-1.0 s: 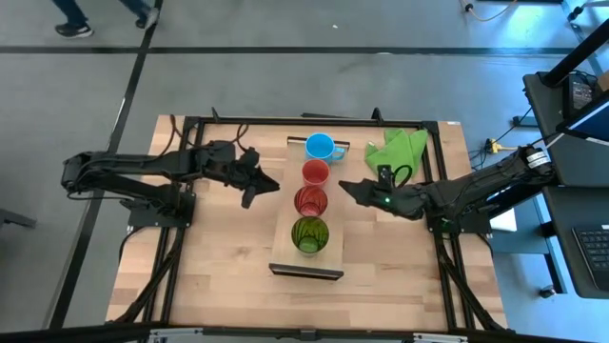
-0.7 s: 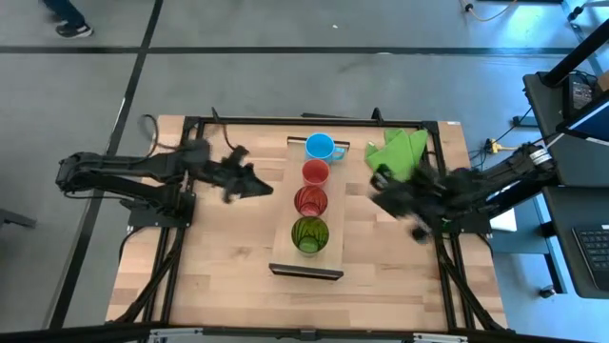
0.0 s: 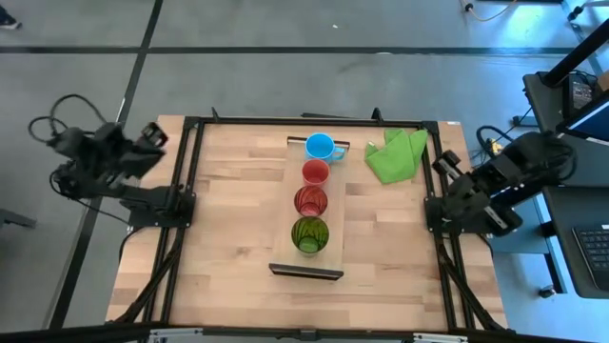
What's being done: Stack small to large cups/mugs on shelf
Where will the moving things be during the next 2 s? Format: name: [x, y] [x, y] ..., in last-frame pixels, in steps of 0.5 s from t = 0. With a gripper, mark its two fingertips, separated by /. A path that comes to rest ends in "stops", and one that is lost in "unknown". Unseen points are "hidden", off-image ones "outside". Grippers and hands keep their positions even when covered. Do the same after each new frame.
robot's left gripper: [171, 153]/[168, 156] [192, 183]/[189, 187] [240, 183]/[239, 186] stops
robot's right gripper: [445, 214]/[444, 213] [440, 212]/[439, 211] [407, 215]/[406, 213] [394, 222]/[394, 221] [394, 222]/[394, 221]

